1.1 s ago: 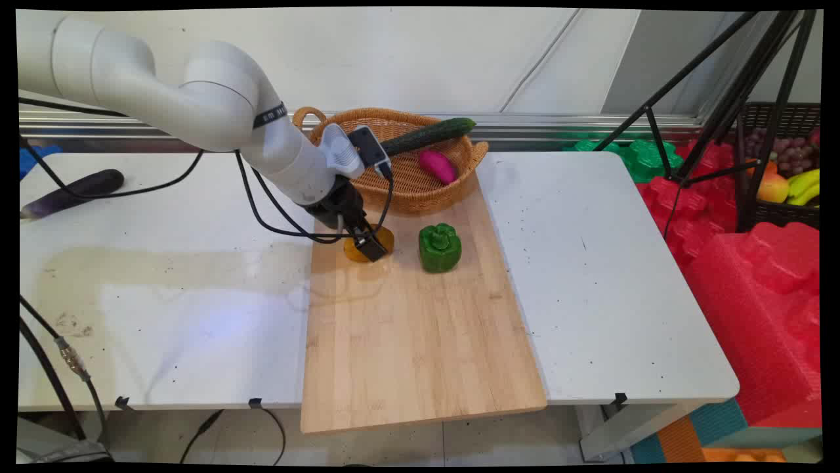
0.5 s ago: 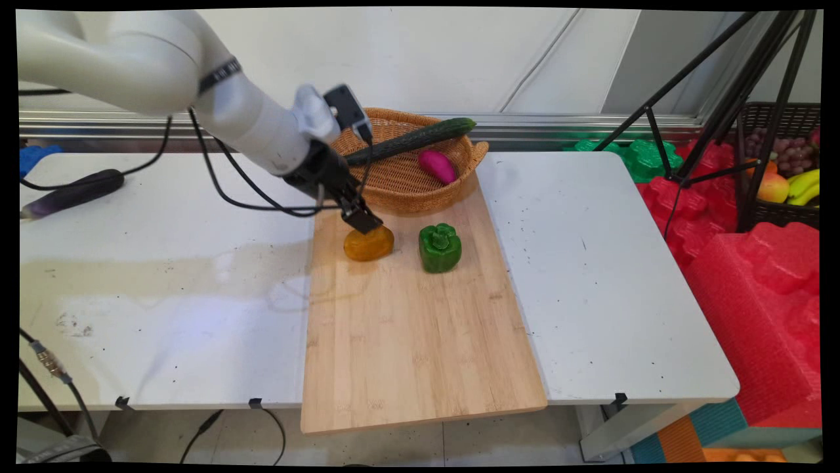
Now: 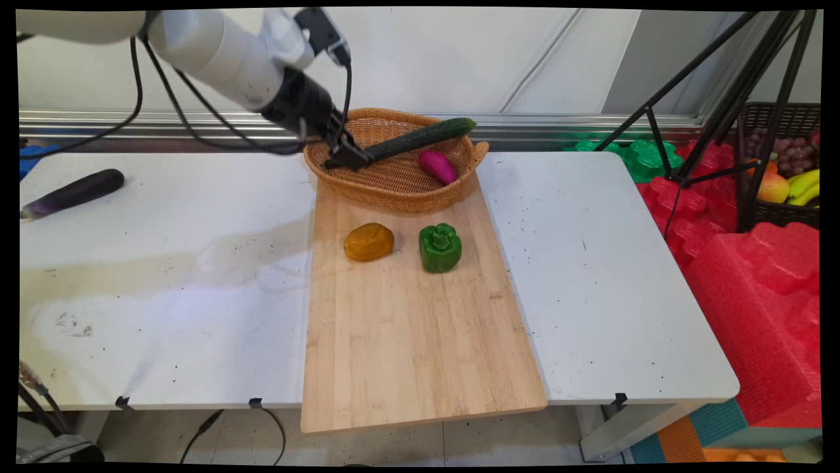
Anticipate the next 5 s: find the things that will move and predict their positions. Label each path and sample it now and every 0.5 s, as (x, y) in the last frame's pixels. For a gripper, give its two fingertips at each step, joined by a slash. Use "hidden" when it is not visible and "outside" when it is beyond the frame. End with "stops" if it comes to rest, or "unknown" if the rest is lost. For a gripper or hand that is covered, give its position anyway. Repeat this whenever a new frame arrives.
long green cucumber: (403, 142) (403, 142) (403, 142) (403, 142) (403, 142) (403, 142) (401, 134) (399, 113) (397, 117) (389, 163) (385, 231)
black robot gripper: (360, 167)/(357, 150) (369, 129)/(366, 115) (385, 127)/(380, 114) (397, 139)/(392, 124) (403, 158)/(398, 138) (402, 157)/(398, 140) (399, 145)/(396, 131) (395, 127)/(392, 113) (390, 134)/(387, 118) (385, 184)/(381, 165) (381, 256)/(377, 234)

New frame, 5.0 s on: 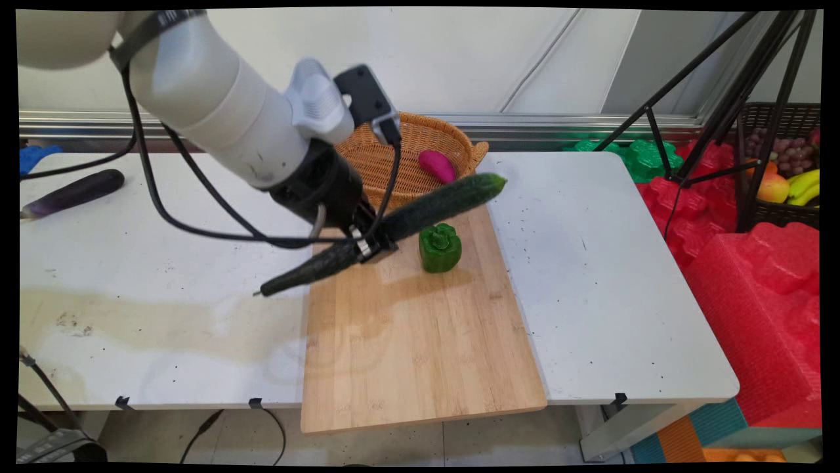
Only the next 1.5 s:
long green cucumber: (385, 231) (383, 267) (385, 290) (391, 302)
black robot gripper: (381, 256)/(377, 234) (381, 291)/(376, 267) (384, 312)/(379, 289) (390, 325)/(385, 301)

